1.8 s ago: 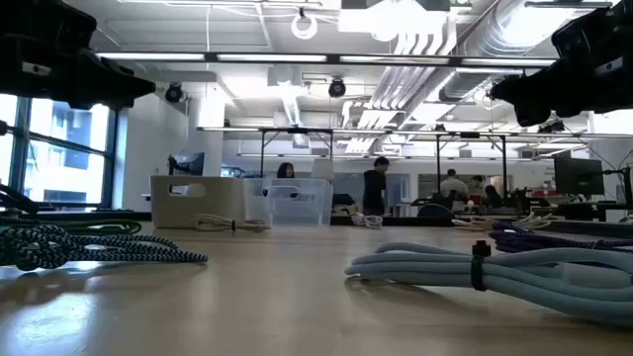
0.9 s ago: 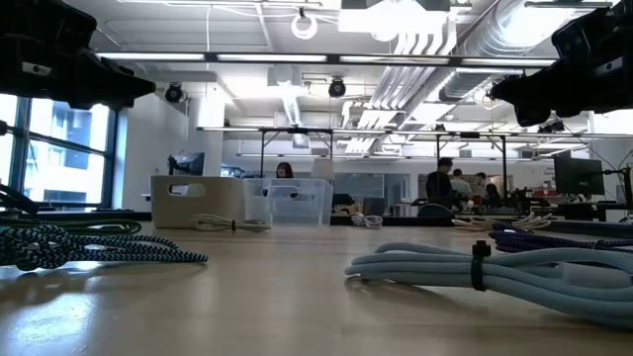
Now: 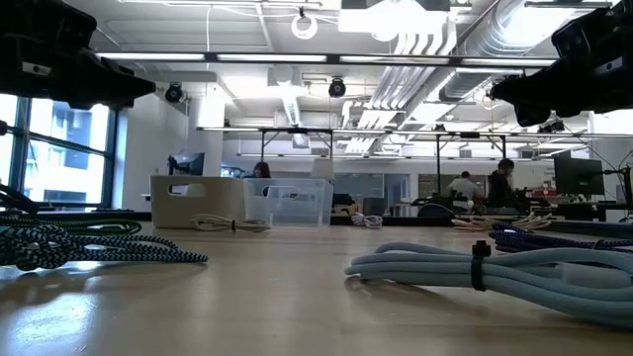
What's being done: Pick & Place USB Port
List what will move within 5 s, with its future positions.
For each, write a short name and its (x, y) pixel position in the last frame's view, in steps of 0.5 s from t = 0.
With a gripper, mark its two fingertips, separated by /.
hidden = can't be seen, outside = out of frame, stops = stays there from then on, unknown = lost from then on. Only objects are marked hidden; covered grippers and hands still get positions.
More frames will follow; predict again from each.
robot's left gripper: (151, 88)/(151, 88) (151, 88)/(151, 88) (151, 88)/(151, 88) (152, 88)/(152, 88) (152, 88)/(152, 88) (152, 88)/(152, 88) (152, 88)/(152, 88) (152, 88)/(152, 88) (152, 88)/(152, 88) (158, 91)/(158, 91) (150, 49)/(150, 49)
robot's right gripper: (494, 92)/(494, 92) (491, 93)/(490, 93) (491, 94)/(491, 94) (487, 97)/(486, 98) (483, 84)/(478, 95) (443, 46)/(439, 56) (403, 70)/(411, 68) (375, 106)/(386, 104) (353, 99)/(367, 99) (357, 97)/(372, 97) (365, 110)/(379, 110)

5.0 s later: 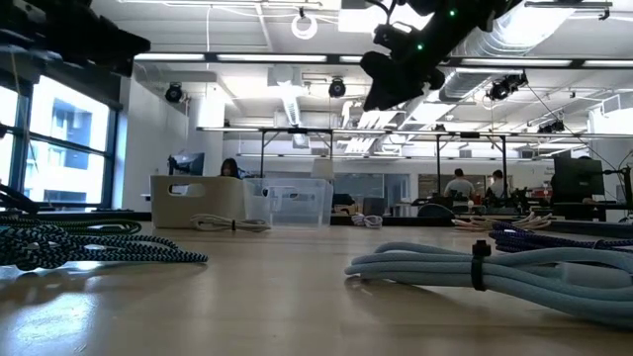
small white cable bundle: (367, 221) (367, 221) (367, 221) (367, 221) (367, 221) (367, 221) (371, 208) (375, 196) (377, 121) (326, 24) (318, 5)
robot's left gripper: (150, 49)/(150, 49) (182, 62)/(173, 59) (208, 71)/(197, 68) (209, 73)/(198, 71) (209, 73)/(198, 72) (209, 73)/(198, 72) (208, 73)/(198, 72) (206, 78)/(196, 78) (224, 58)/(215, 57) (274, 25)/(268, 18) (301, 6)/outside
robot's right gripper: (365, 110)/(379, 110) (372, 135)/(386, 134) (363, 168)/(379, 167) (360, 189)/(376, 188) (367, 208)/(382, 204) (365, 214)/(380, 211) (369, 229)/(376, 227) (382, 220)/(383, 220) (381, 121)/(382, 121) (341, 35)/(341, 35) outside

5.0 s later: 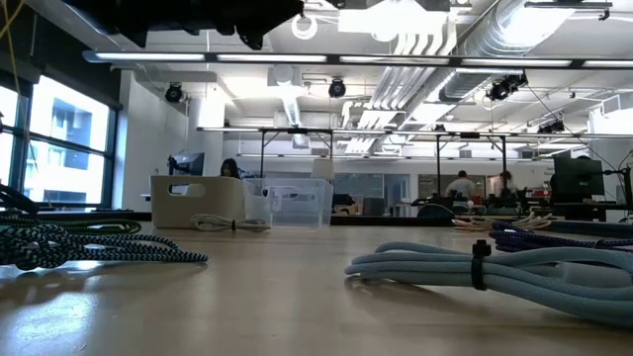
small white cable bundle: (318, 5) (320, 5) (321, 5) (313, 12) (267, 48) (221, 85) (184, 114) hidden hidden hidden hidden
robot's left gripper: (301, 6)/outside outside outside outside outside (194, 49)/(193, 50) (192, 124)/(191, 124) (205, 145)/(203, 146) (171, 120)/(160, 112) (92, 109)/(79, 95) (57, 160)/(48, 151)
robot's right gripper: outside outside (316, 4)/(316, 3) (313, 2)/(314, 1) outside outside outside outside outside outside (331, 4)/outside

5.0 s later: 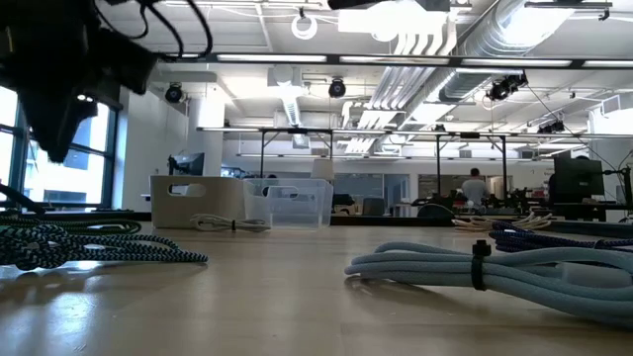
green braided cable bundle: (65, 226) (65, 226) (65, 226) (65, 226) (92, 201) (129, 145) (159, 60) (173, 10) hidden hidden hidden
robot's left gripper: (57, 160)/(48, 151) (40, 198)/(29, 201) (50, 211)/(39, 213) (47, 219)/(34, 223) (49, 237)/(46, 238) (130, 154)/(129, 155) outside outside outside outside outside
robot's right gripper: (331, 4)/outside (330, 6)/outside (330, 6)/outside (329, 8)/outside (329, 8)/outside (332, 9)/outside outside outside outside outside outside

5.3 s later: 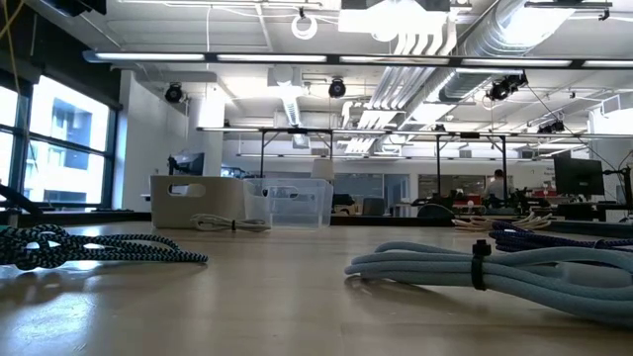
green braided cable bundle: hidden (282, 2) (300, 10) (330, 35) (327, 84) (313, 104) (300, 124) (295, 183) (295, 218) stops
robot's right gripper: outside outside outside (340, 59)/(341, 57) (349, 101)/(351, 101) (310, 107)/(312, 108) (300, 141)/(303, 143) (299, 144)/(306, 148) (277, 118)/(282, 125) (339, 70)/(341, 80) (408, 74)/(413, 84)

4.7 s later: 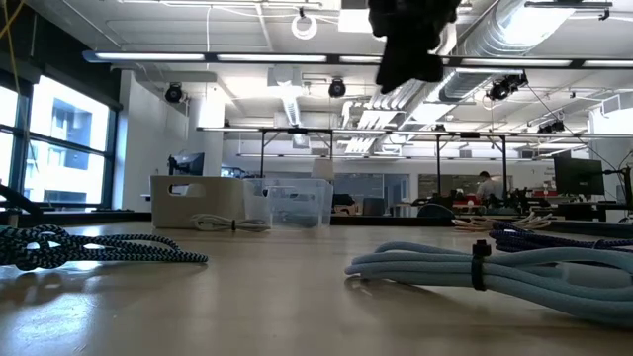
purple braided cable bundle: (566, 242) (566, 242) (566, 242) (566, 242) (566, 242) (566, 242) (562, 243) (557, 240) (503, 164) (416, 63) (365, 32)
robot's left gripper: outside outside (168, 2)/outside (174, 19)/(149, 16) (175, 20)/(149, 17) (172, 25)/(146, 21) (171, 31)/(145, 28) (190, 50)/(166, 49) (225, 46)/(209, 48) outside outside
robot's right gripper: (379, 84)/(383, 91) (423, 62)/(427, 73) (486, 109)/(490, 123) (541, 195)/(541, 197) (549, 225)/(549, 219) (573, 266)/(573, 256) (584, 287)/(583, 283) (544, 261)/(544, 260) (462, 167)/(462, 167) (381, 28)/(381, 28) outside

